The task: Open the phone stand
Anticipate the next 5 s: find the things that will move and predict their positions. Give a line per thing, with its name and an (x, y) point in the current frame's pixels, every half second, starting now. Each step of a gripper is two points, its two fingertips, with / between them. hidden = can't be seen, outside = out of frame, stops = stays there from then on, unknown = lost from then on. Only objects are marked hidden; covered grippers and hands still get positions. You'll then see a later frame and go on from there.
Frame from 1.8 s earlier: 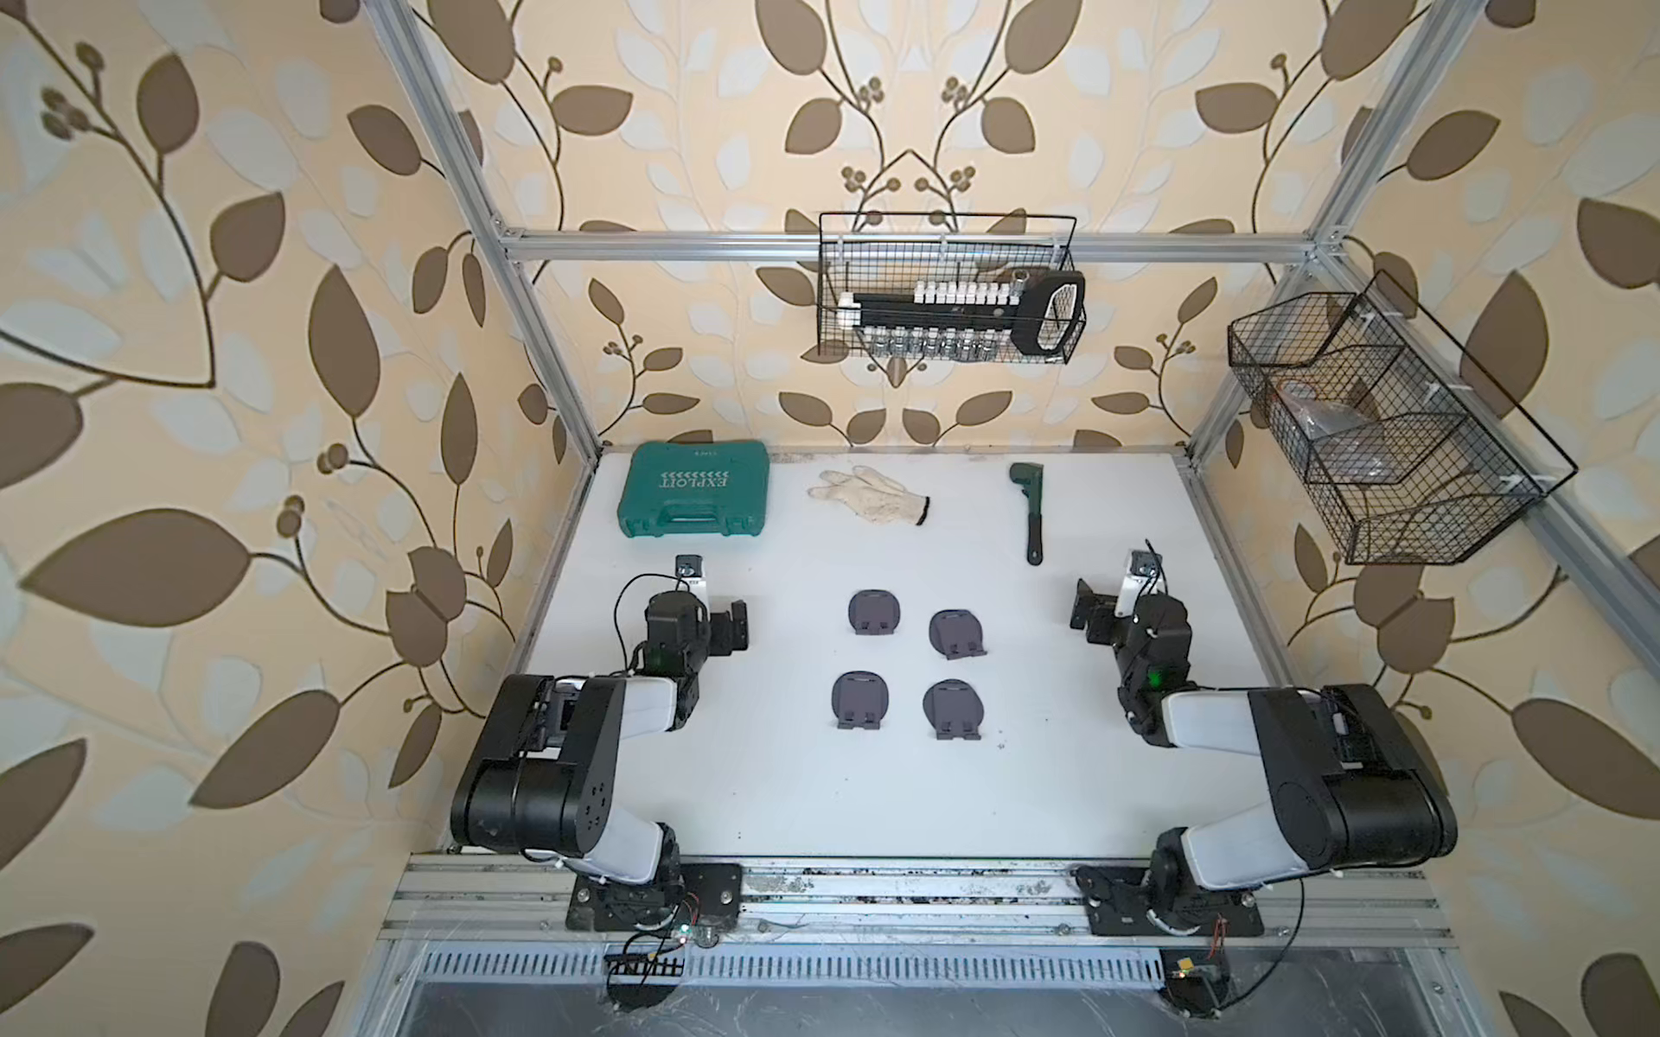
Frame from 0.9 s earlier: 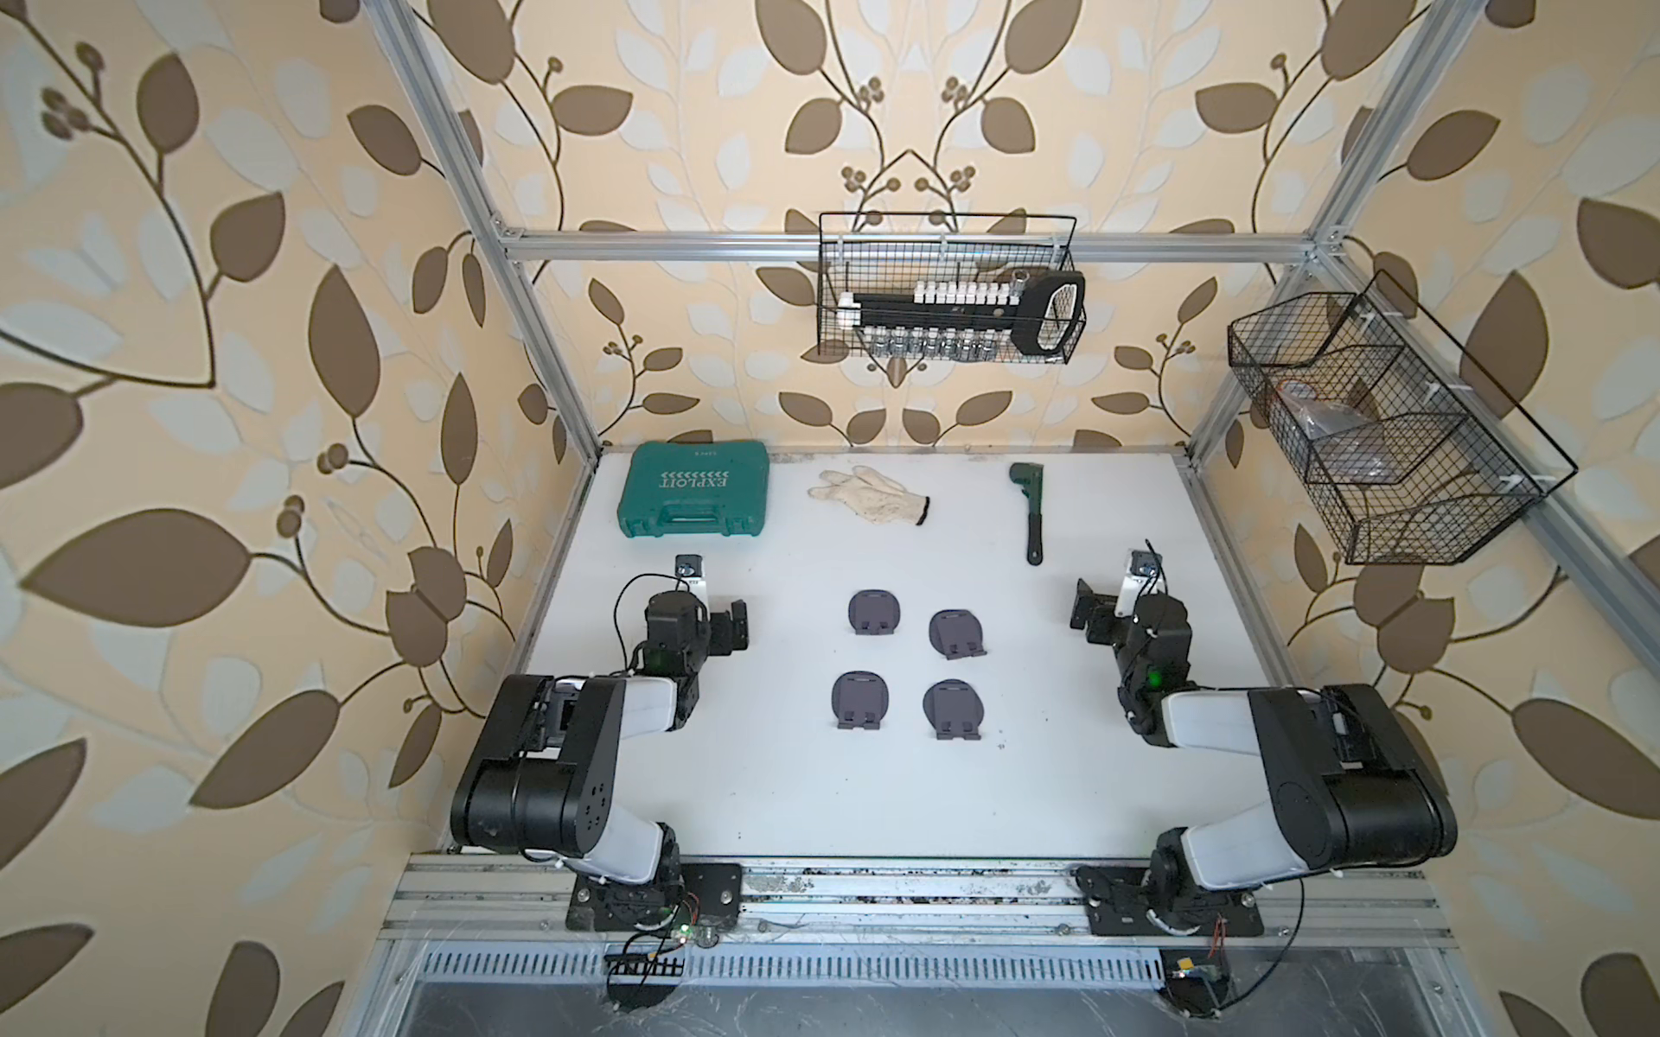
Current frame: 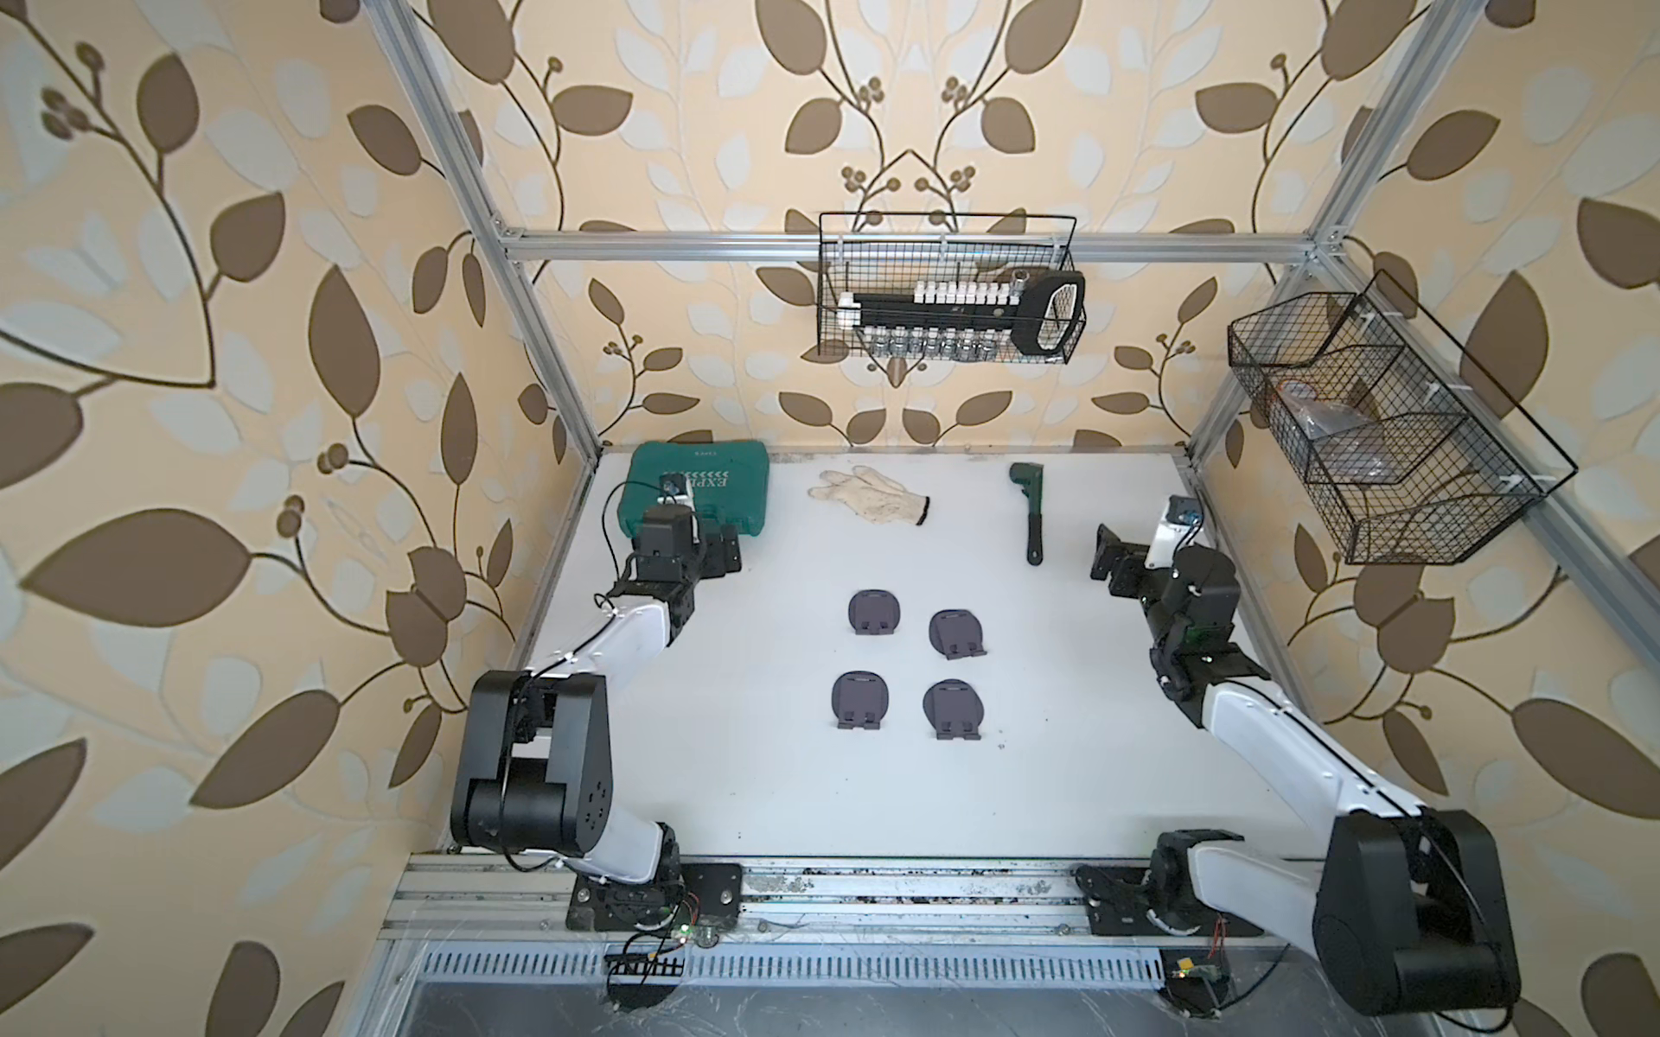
robot's left gripper: (668, 542)/(728, 534) (736, 566)/(794, 554) (809, 596)/(858, 576) (834, 616)/(880, 596) (845, 629)/(890, 609) (877, 632)/(914, 616) (900, 632)/(932, 619) (905, 633)/(935, 619) (884, 585)/(908, 569) (879, 600)/(899, 587) (934, 643)/(941, 639)
robot's right gripper: (1104, 530)/(1174, 539) (1062, 500)/(1112, 515) (986, 566)/(1005, 577) (970, 602)/(982, 608) (967, 616)/(978, 622) (963, 621)/(973, 628) (956, 624)/(963, 629) (948, 622)/(949, 623) (954, 605)/(955, 606) (963, 594)/(965, 596) (951, 558)/(964, 563)

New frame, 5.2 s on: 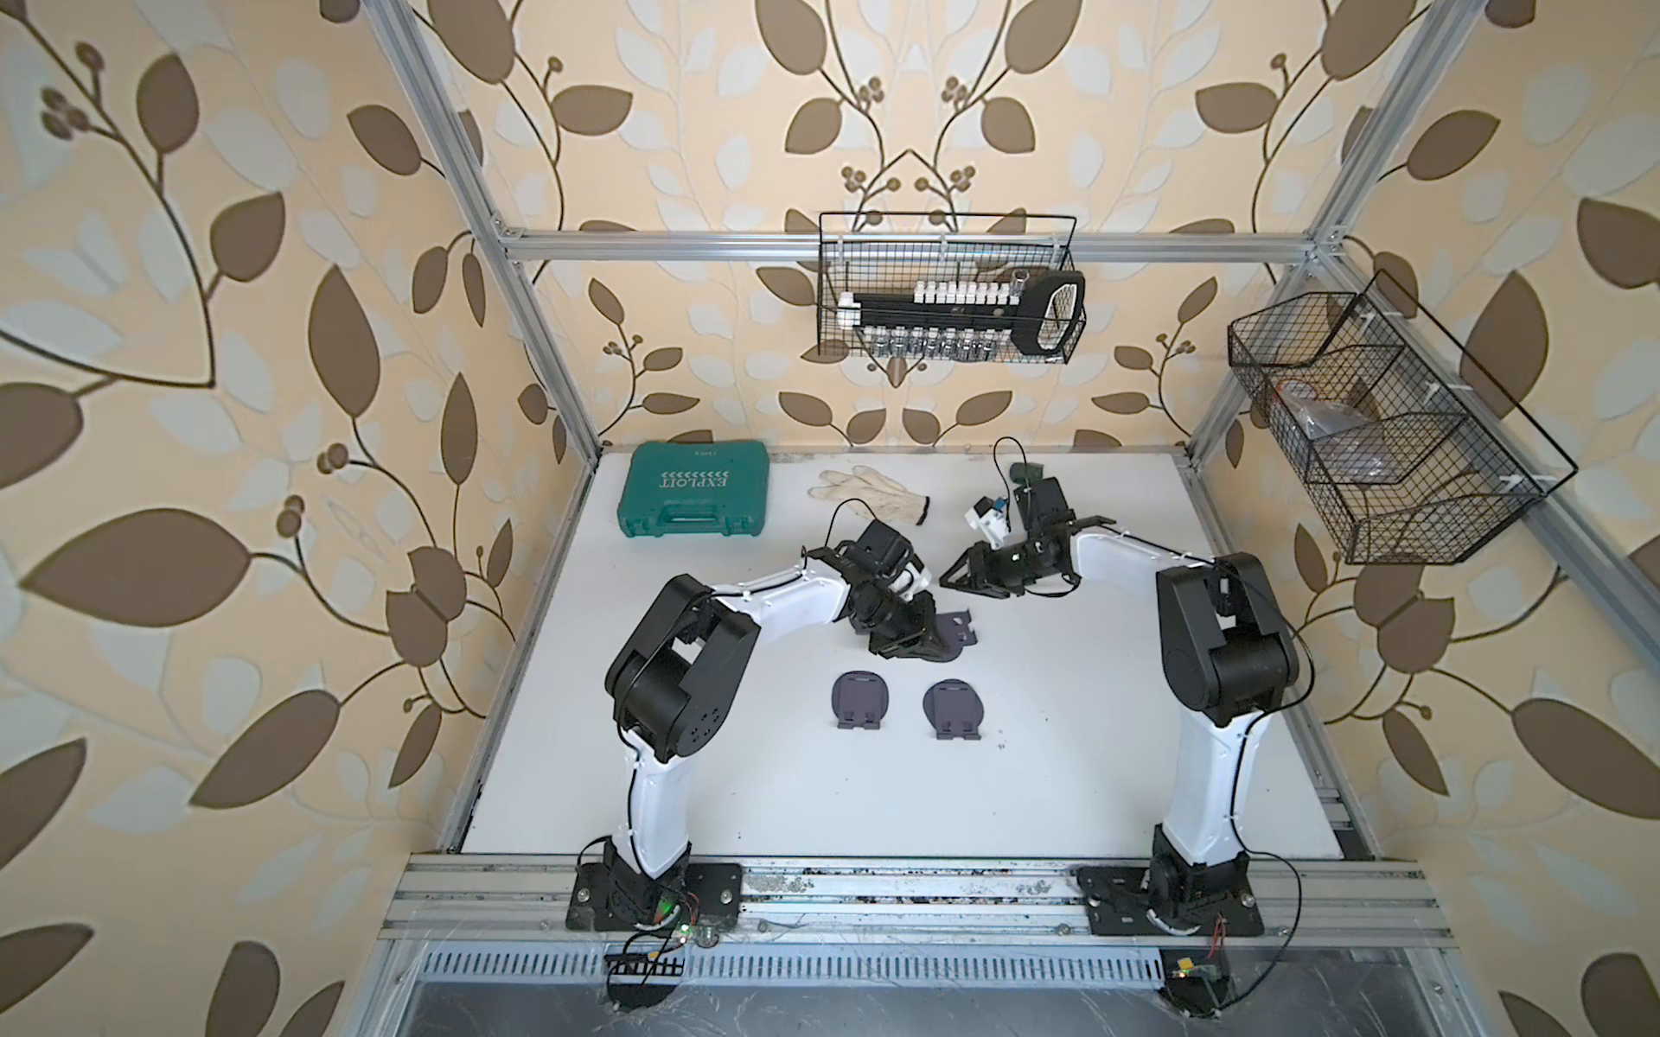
robot's left gripper: (944, 654)/(950, 652) (936, 676)/(942, 674) (936, 665)/(942, 664) (922, 638)/(936, 634) (922, 632)/(940, 628) (929, 628)/(939, 626) (934, 624)/(943, 622) (925, 620)/(933, 618) (923, 620)/(932, 618) (920, 619)/(929, 617) (932, 603)/(949, 596)
robot's right gripper: (944, 581)/(957, 585) (942, 600)/(955, 603) (950, 619)/(961, 622) (967, 645)/(978, 649) (979, 617)/(992, 622) (970, 618)/(980, 623) (965, 612)/(971, 616) (957, 611)/(959, 612) (951, 613)/(955, 617) (950, 613)/(952, 614) (965, 616)/(966, 618)

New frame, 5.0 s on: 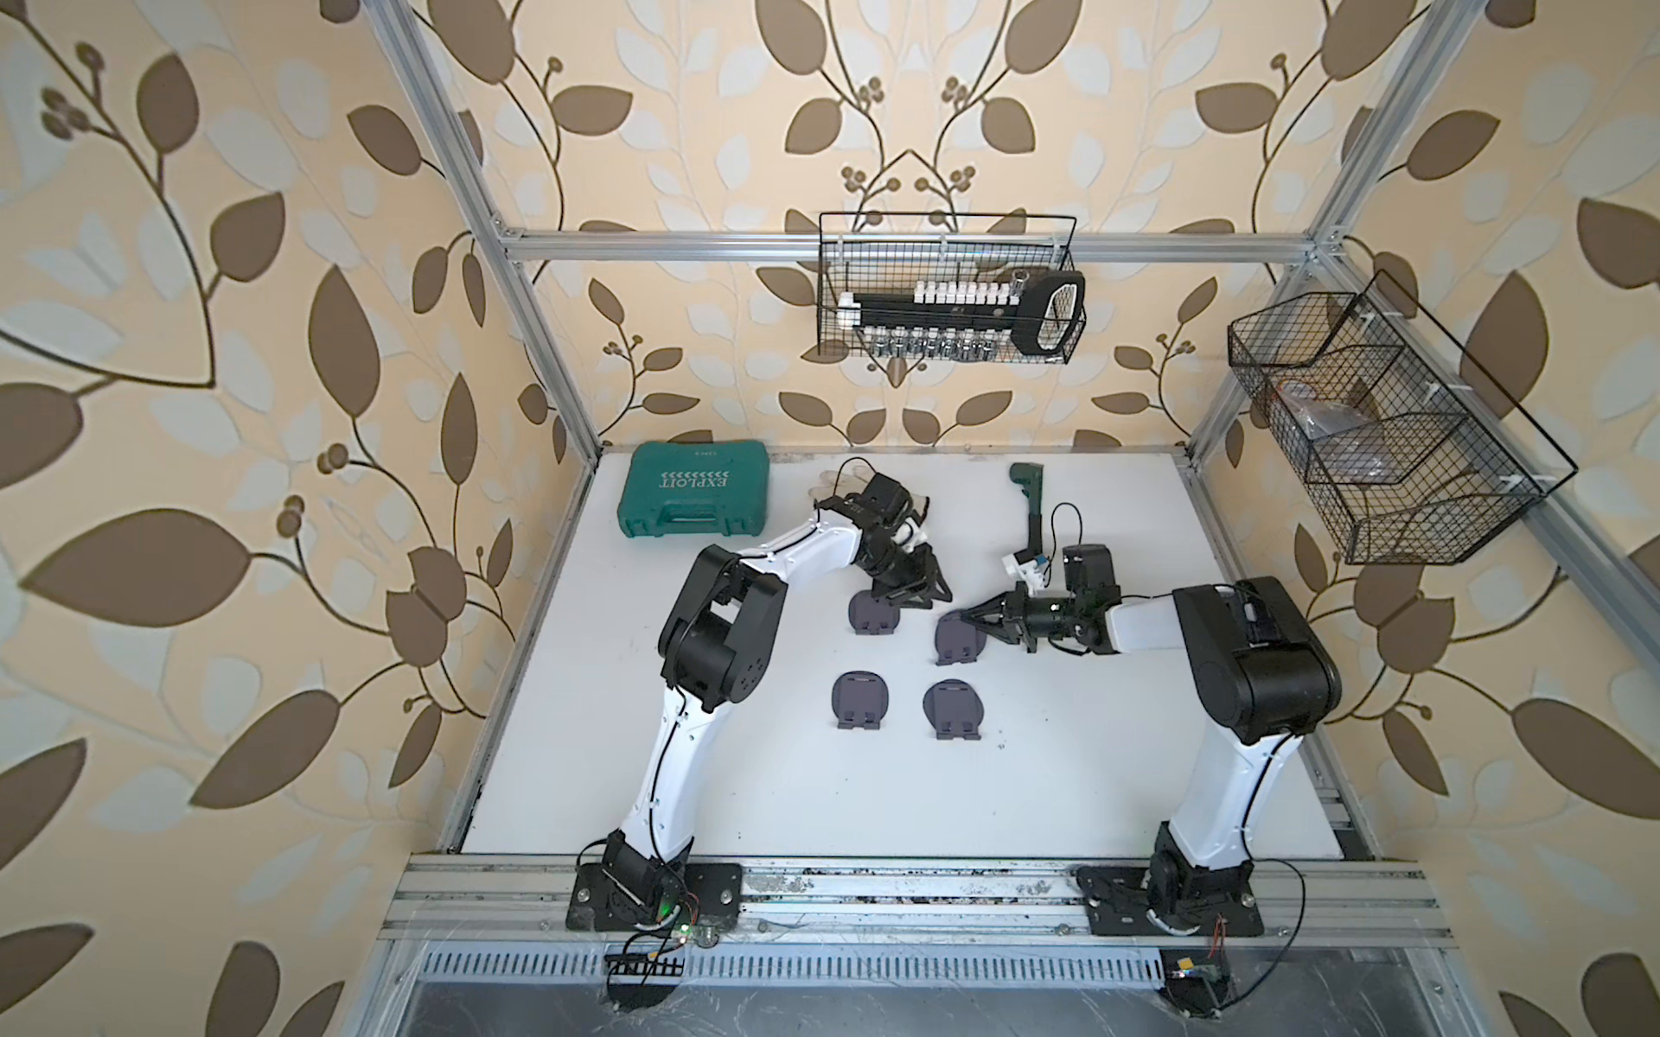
dark purple folding phone stand: (960, 635) (967, 609) (980, 573) (988, 569) (986, 571) (980, 574) (975, 578) (967, 581) (970, 591) (971, 603) (972, 615)
robot's left gripper: (932, 603)/(949, 596) (912, 587)/(926, 579) (913, 586)/(928, 575) (925, 561)/(932, 551) (952, 586)/(957, 582) (937, 584)/(943, 580) (937, 586)/(942, 583) (939, 591)/(942, 589) (945, 589)/(945, 589) stops
robot's right gripper: (965, 616)/(966, 618) (977, 591)/(977, 592) (993, 553)/(993, 554) (1007, 544)/(1007, 546) (993, 549)/(992, 551) (994, 547)/(994, 549) (986, 549)/(986, 551) (973, 546)/(972, 548) (959, 550)/(958, 551) (956, 563)/(956, 564) (978, 574)/(977, 575)

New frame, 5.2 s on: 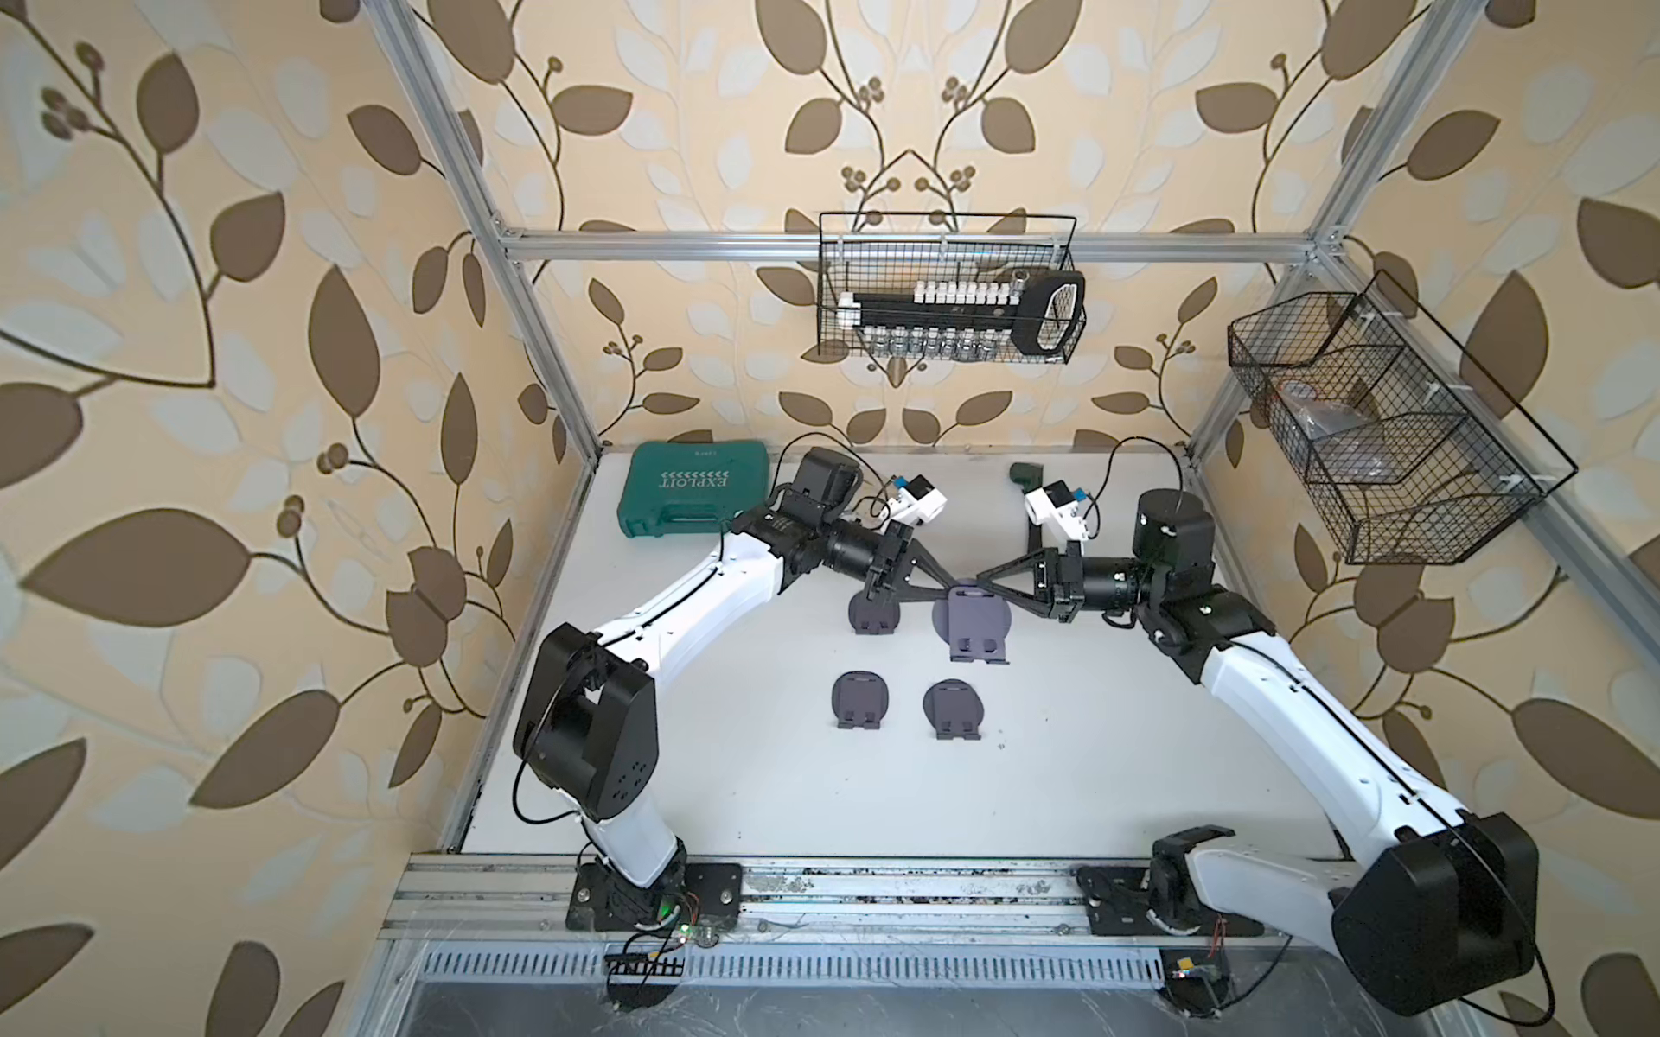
robot's left gripper: (957, 589)/(957, 589) (954, 568)/(954, 568) (961, 577)/(961, 577) (962, 576)/(962, 576) (962, 575)/(962, 574) (967, 576)/(967, 576) (955, 640)/(955, 640) (964, 609)/(964, 609) (966, 596)/(967, 595) stops
robot's right gripper: (979, 582)/(979, 584) (984, 609)/(984, 616) (988, 597)/(988, 605) (975, 593)/(975, 595) (971, 592)/(972, 593) (979, 583)/(980, 584) (1038, 511)/(1038, 510) (999, 597)/(1007, 596) (994, 603)/(1001, 601) (1016, 594)/(1024, 595) (979, 612)/(985, 611)

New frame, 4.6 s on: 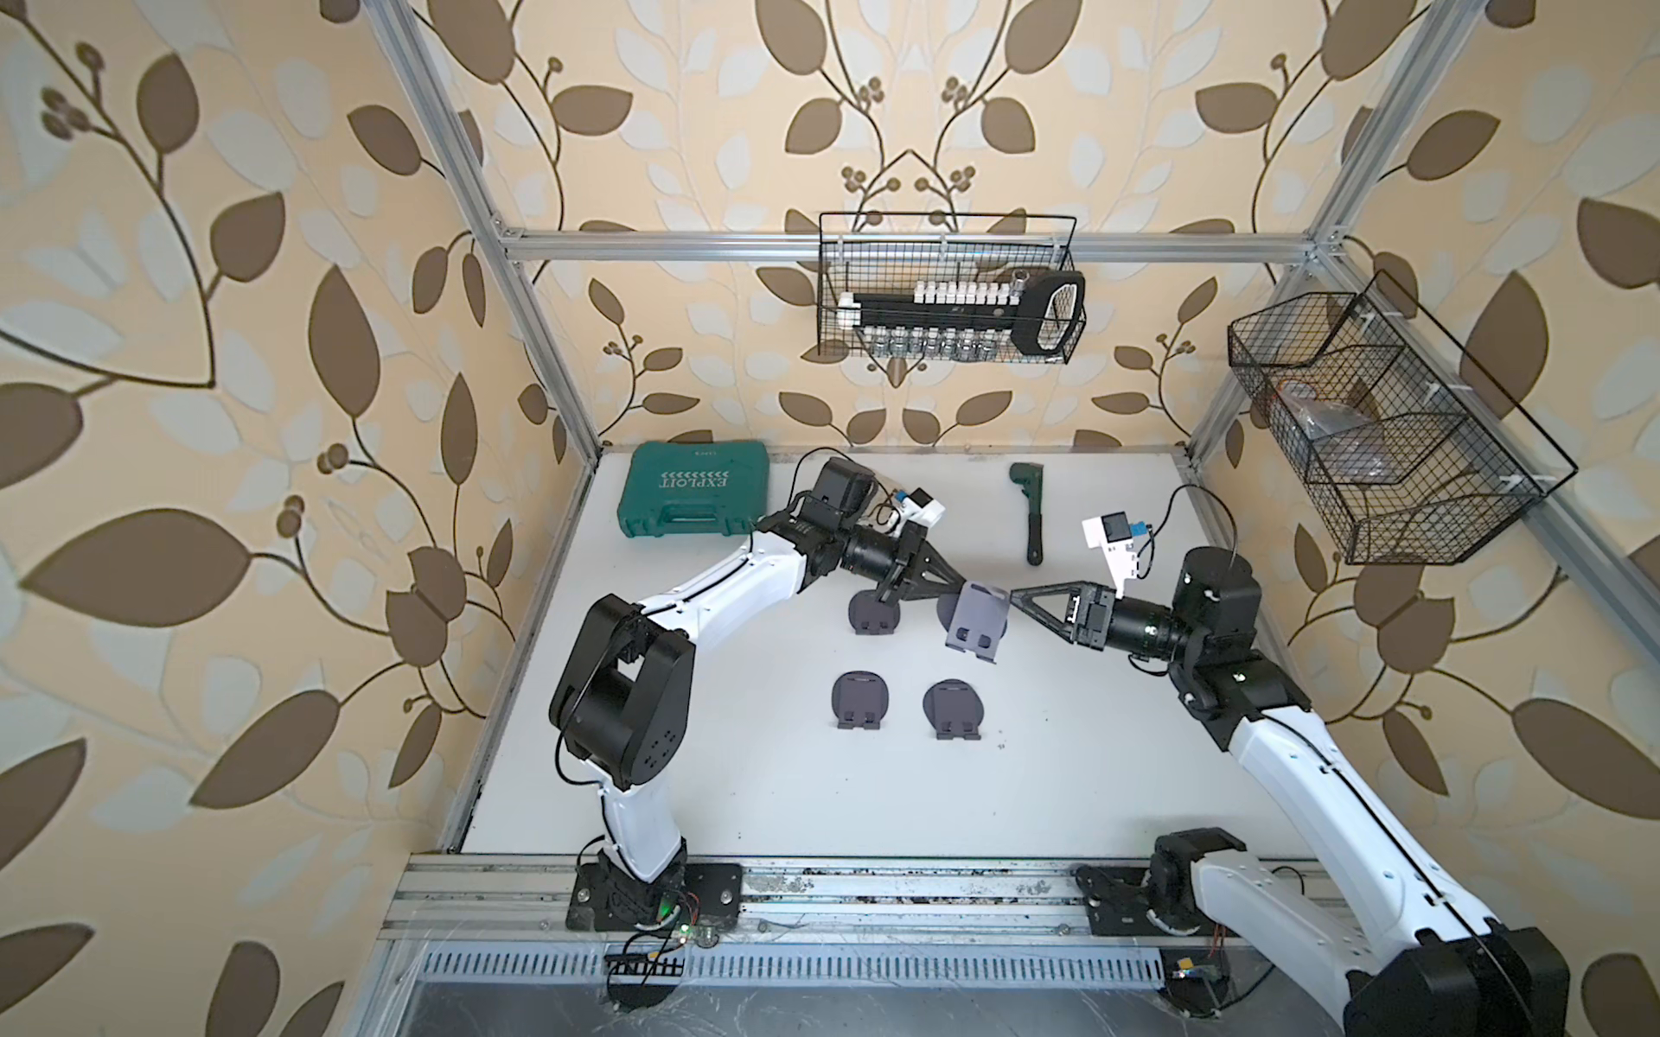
dark purple folding phone stand: (975, 620) (967, 620) (967, 617) (962, 617) (970, 646) (975, 635) (975, 625) (976, 617) (982, 637) (985, 656) (971, 623)
robot's left gripper: (968, 589)/(968, 589) (968, 591)/(968, 591) (969, 590)/(969, 590) (974, 590)/(975, 590) (971, 644)/(971, 644) (975, 606)/(975, 606) (976, 600)/(976, 600) (981, 588)/(981, 587) (990, 609)/(990, 609) (980, 618)/(980, 618) (971, 581)/(972, 581)
robot's right gripper: (1014, 596)/(1021, 597) (979, 611)/(984, 610) (976, 609)/(981, 607) (969, 609)/(970, 608) (1000, 509)/(1001, 507) (995, 608)/(1014, 600) (980, 609)/(991, 605) (978, 614)/(979, 614) (988, 589)/(989, 589) (1046, 519)/(1055, 518) (1010, 592)/(1015, 604)

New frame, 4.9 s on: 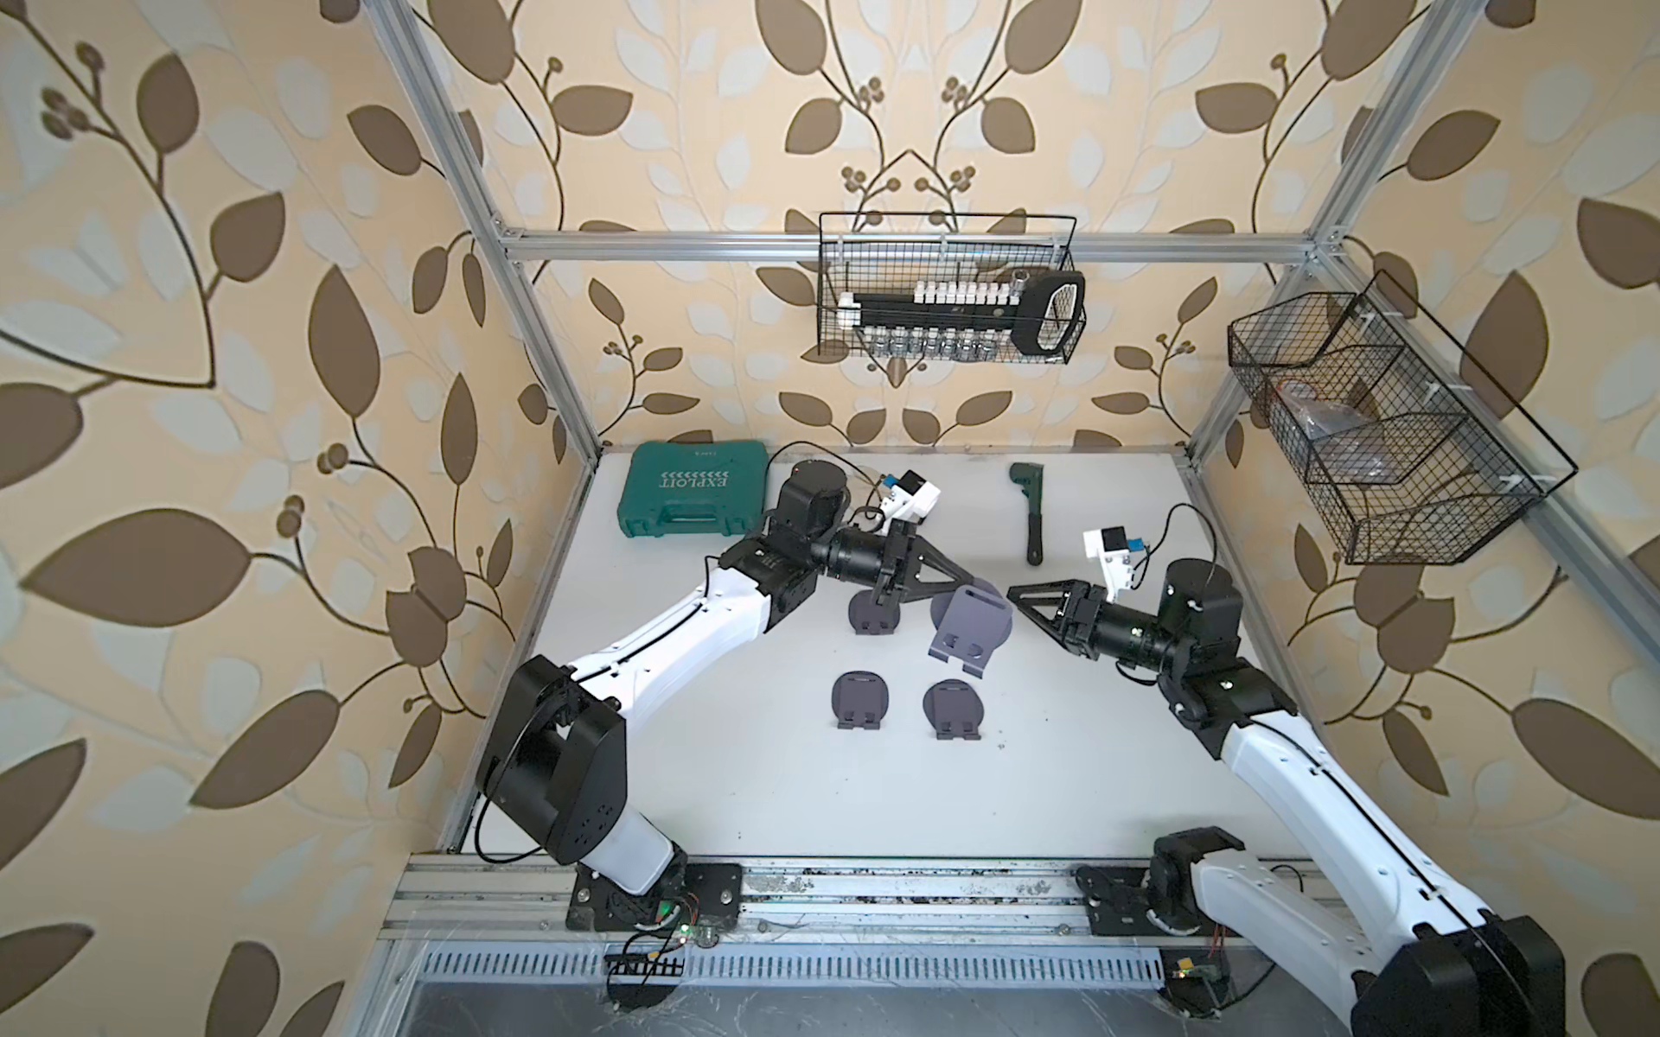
dark purple folding phone stand: (970, 625) (973, 614) (975, 603) (957, 600) (967, 613) (982, 624) (977, 609) (974, 599) stops
robot's left gripper: (971, 584)/(971, 583) (970, 573)/(970, 572) (974, 561)/(974, 560) (972, 561)/(972, 561) (973, 570)/(976, 568) (945, 563)/(956, 553) (912, 573)/(919, 568) (944, 576)/(953, 575) (962, 574)/(970, 576) (978, 584)/(981, 585) (983, 583)/(983, 583)
robot's right gripper: (1012, 593)/(1020, 604) (1021, 581)/(1020, 588) (999, 600)/(999, 605) (973, 604)/(973, 604) (985, 607)/(985, 607) (1006, 594)/(1005, 594) (999, 578)/(998, 579) (996, 565)/(995, 567) (991, 563)/(990, 565) (986, 552)/(985, 554) (986, 560)/(983, 568)

